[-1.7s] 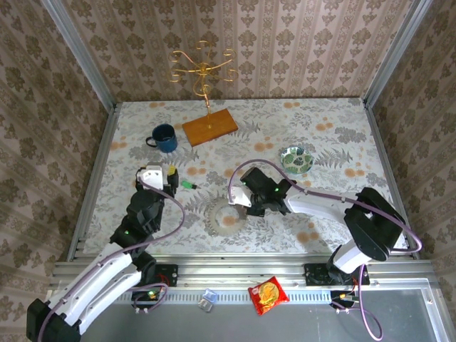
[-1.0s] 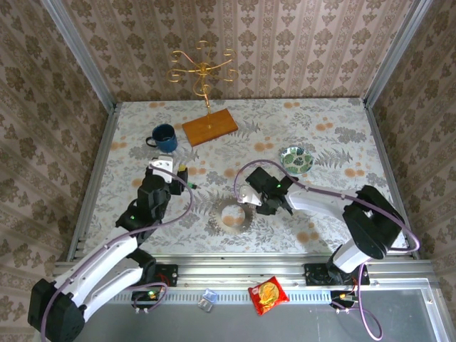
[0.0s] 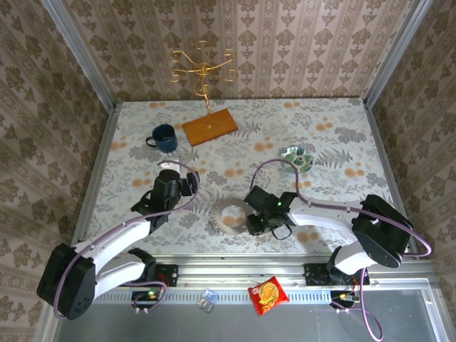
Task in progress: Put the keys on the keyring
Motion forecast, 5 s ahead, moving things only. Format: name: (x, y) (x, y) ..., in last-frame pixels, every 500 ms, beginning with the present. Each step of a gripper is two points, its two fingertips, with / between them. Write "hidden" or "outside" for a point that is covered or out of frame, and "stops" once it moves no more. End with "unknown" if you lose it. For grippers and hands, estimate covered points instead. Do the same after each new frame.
robot's right gripper: (252, 228)/(258, 226) (252, 227)/(258, 225) (249, 229)/(254, 228) (246, 226)/(252, 225) (247, 221)/(250, 220) (251, 221)/(251, 221) (254, 223)/(254, 223) (253, 222)/(253, 222) (248, 220)/(251, 218) (248, 220)/(250, 219) (248, 218)/(248, 218)

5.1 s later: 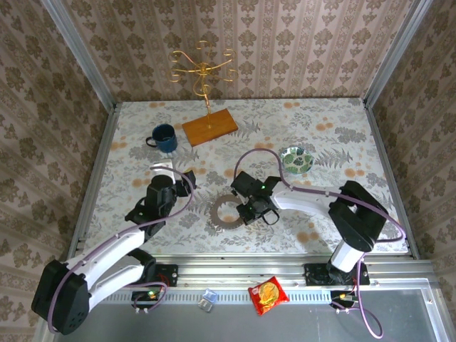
large flat metal keyring: (228, 212) (230, 206) (232, 199) (231, 203) (230, 206) (229, 209) (227, 208) (228, 210) (234, 215) stops
robot's left gripper: (171, 172)/(189, 171) (177, 162)/(194, 167) (198, 165)/(206, 173) (217, 184)/(220, 191) (224, 190)/(226, 196) (228, 191)/(229, 196) (229, 195)/(229, 196) (228, 200)/(228, 200) (229, 204)/(229, 204) stops
robot's right gripper: (247, 216)/(247, 216) (240, 185)/(240, 185) (234, 181)/(234, 180) (230, 186)/(230, 186) (230, 189)/(230, 189) (228, 192)/(228, 192) (228, 196)/(229, 189) (240, 200)/(242, 192) (233, 204)/(233, 199) (232, 203)/(232, 202) (233, 206)/(233, 206)

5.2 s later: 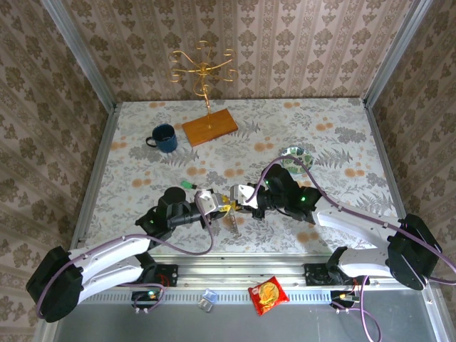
large flat metal keyring: (233, 217) (232, 218) (232, 215) (209, 197) (187, 178) (160, 176) (149, 176) (143, 178) (152, 177) (167, 174) (158, 178)
key with green tag: (189, 185) (189, 185) (189, 185) (189, 185) (189, 185) (189, 185) hidden hidden hidden (208, 197) (208, 198)
robot's left gripper: (229, 201)/(230, 205) (230, 204)/(231, 204) (229, 202)/(229, 202) (223, 192)/(223, 193) (187, 167)/(187, 167) (147, 169)/(148, 169) (130, 174)/(131, 174) (131, 176)/(131, 176) (139, 174)/(139, 174) (157, 170)/(157, 170) (147, 172)/(147, 172)
robot's right gripper: (232, 205)/(232, 205) (233, 204)/(233, 204) (248, 197)/(253, 186) (253, 188)/(261, 181) (239, 178)/(247, 174) (206, 177)/(213, 173) (188, 182)/(195, 178) (190, 185)/(192, 183) (212, 193)/(212, 193) (226, 199)/(230, 195) (204, 189)/(211, 184)

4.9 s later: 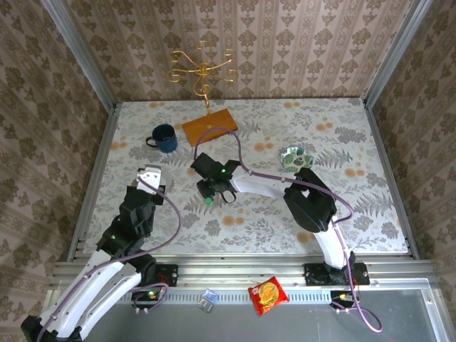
large flat metal keyring: (157, 178) (160, 175) (156, 176) (172, 179) (189, 182) (206, 187) stops
key with green tag: (208, 198) (208, 199) (209, 199) (225, 205) (241, 210) (253, 217) (244, 205) (255, 214) stops
robot's left gripper: (149, 171)/(149, 171) (146, 173)/(146, 173) (146, 173)/(146, 173) (154, 171)/(154, 171) (179, 170)/(180, 170) (198, 179)/(198, 179) stops
robot's right gripper: (205, 189)/(212, 185) (205, 192)/(211, 188) (211, 189)/(212, 188) (226, 191)/(226, 191) (251, 210)/(251, 210) (254, 211)/(254, 210) (240, 197)/(240, 197) (249, 206)/(249, 206) (250, 209)/(255, 207) (247, 208)/(254, 205) (247, 211)/(251, 208)

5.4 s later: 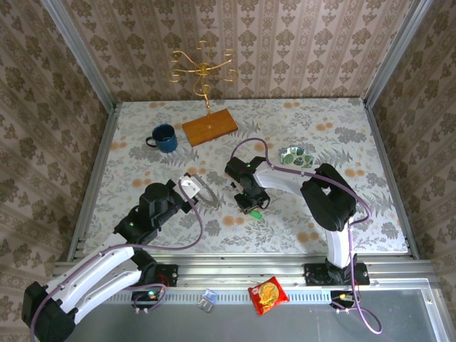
large flat metal keyring: (204, 191) (204, 190) (206, 190) (209, 193) (215, 199) (228, 211) (230, 212) (230, 215) (230, 216) stops
key with green tag: (254, 214) (254, 214) (253, 210) (251, 202) (247, 196) (238, 197) (236, 201) (236, 203) (235, 205) stops
robot's left gripper: (198, 179)/(199, 179) (198, 179)/(199, 179) (198, 179)/(198, 179) (199, 182)/(200, 182) (213, 189)/(213, 189) (223, 197)/(223, 197) (227, 201)/(227, 201) (228, 204)/(228, 204) stops
robot's right gripper: (248, 211)/(252, 209) (249, 210)/(252, 209) (251, 209)/(251, 209) (250, 194)/(251, 194) (247, 190)/(247, 190) (236, 195)/(236, 195) (234, 195)/(234, 195) (238, 203)/(238, 202) (236, 204)/(236, 204) stops

